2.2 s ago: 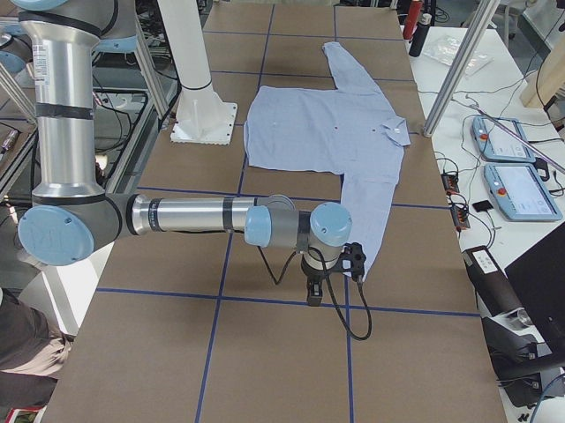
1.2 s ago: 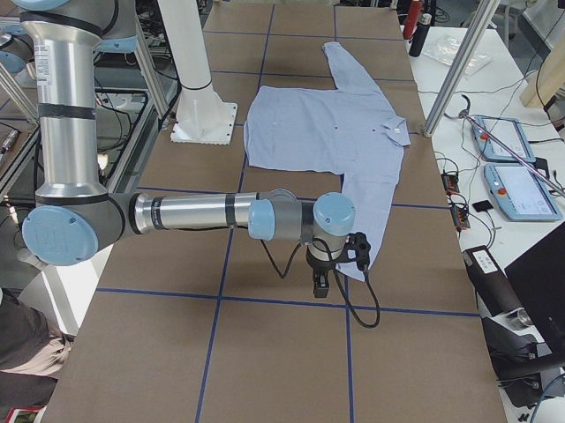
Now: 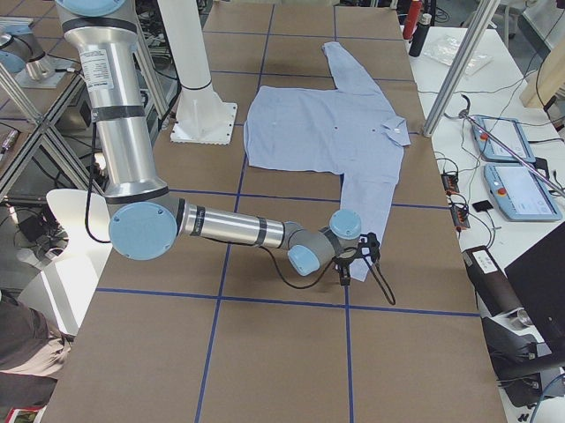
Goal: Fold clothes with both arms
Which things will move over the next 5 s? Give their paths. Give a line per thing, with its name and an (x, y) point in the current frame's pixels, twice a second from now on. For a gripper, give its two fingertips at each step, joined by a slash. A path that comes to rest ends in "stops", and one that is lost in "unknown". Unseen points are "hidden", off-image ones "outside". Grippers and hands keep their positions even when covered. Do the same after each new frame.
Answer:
robot's right gripper: (340, 256)/(343, 281) (343, 257)/(345, 274) (342, 259)/(343, 272) (342, 261)/(343, 274) (343, 264)/(344, 278) (348, 263)/(349, 277) (350, 262)/(351, 277) (349, 265)/(349, 280) stops

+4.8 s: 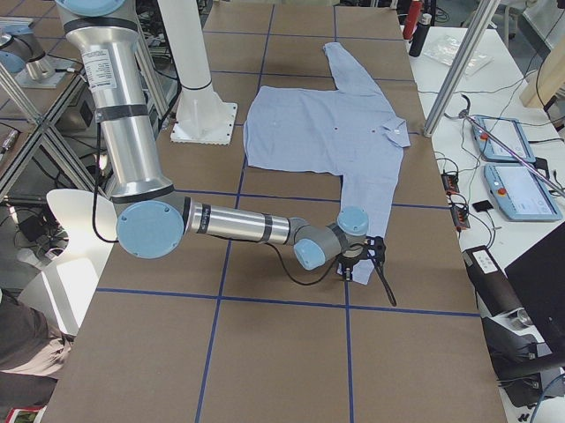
light blue shirt: (335, 142) (335, 142) (335, 142) (335, 142) (335, 141) (335, 140) (334, 137) (333, 134) (332, 131) stops
robot's right gripper: (345, 266)/(345, 278) (345, 268)/(345, 278) (344, 268)/(345, 278) (344, 268)/(344, 277) (344, 270)/(344, 271) (349, 252)/(349, 252) (357, 216)/(357, 216) (364, 170)/(364, 170) (361, 126)/(361, 126) (357, 96)/(357, 96) (358, 89)/(358, 89)

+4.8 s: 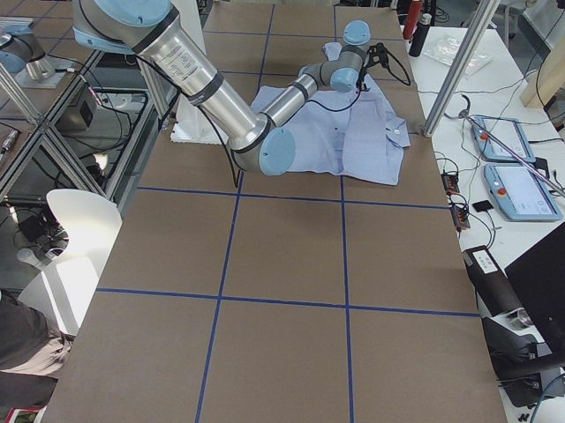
robot's left gripper: outside outside outside outside outside outside outside outside/(341, 1) (343, 10)/(343, 17) (340, 27)/(342, 33) (335, 34)/(338, 42)
robot's right gripper: (359, 88)/(359, 88) (356, 88)/(357, 88) (351, 89)/(351, 89) (347, 95)/(347, 95) (346, 94)/(347, 95) (345, 90)/(346, 93) (342, 79)/(347, 92) (341, 81)/(345, 96) (349, 104)/(353, 119) (357, 131)/(364, 148) (355, 143)/(364, 161)

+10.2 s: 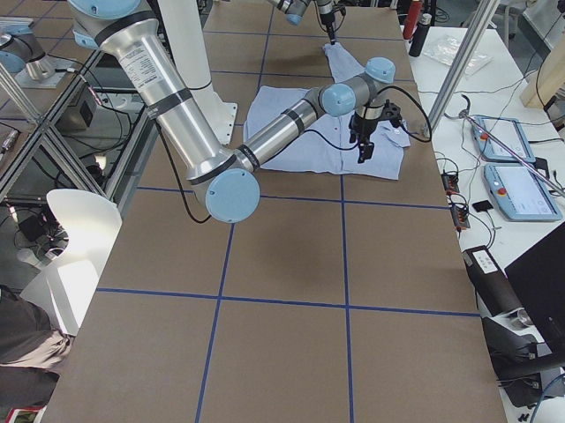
robot's left gripper: (332, 43)/(333, 45) (332, 43)/(332, 45) (332, 44)/(332, 45) (331, 44)/(331, 44) (328, 40)/(328, 40) (339, 34)/(339, 34) (342, 52)/(343, 52) (342, 68)/(342, 68) (344, 69)/(344, 69) (348, 74)/(348, 74) (355, 81)/(355, 81)
robot's right gripper: (352, 144)/(360, 162) (352, 144)/(360, 162) (352, 143)/(360, 162) (353, 142)/(362, 161) (352, 149)/(360, 169) (343, 168)/(349, 188) (330, 178)/(335, 199) stops

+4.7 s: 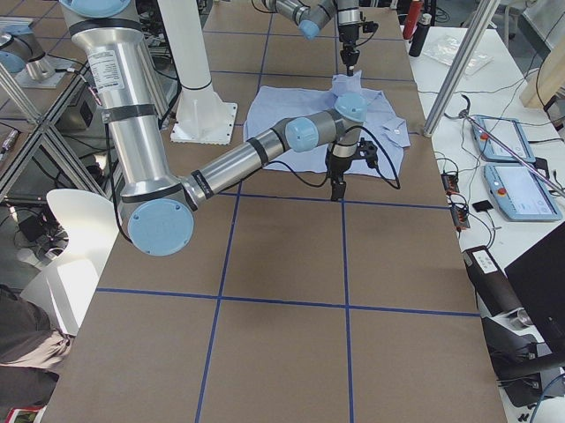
robot's left gripper: (349, 77)/(349, 77) (356, 82)/(357, 82) (348, 96)/(348, 96) (341, 112)/(341, 112) (337, 123)/(337, 123) (330, 127)/(333, 126) (323, 116)/(328, 115) (320, 88)/(325, 89) (317, 64)/(320, 67) (315, 57)/(317, 62) (314, 57)/(316, 62)
robot's right gripper: (329, 178)/(334, 200) (329, 180)/(333, 202) (329, 181)/(334, 202) (329, 181)/(334, 203) (329, 183)/(333, 204) (331, 180)/(335, 201) (330, 168)/(333, 189) (312, 159)/(312, 180) (279, 152)/(277, 169) (262, 153)/(258, 170) (256, 157)/(252, 173)

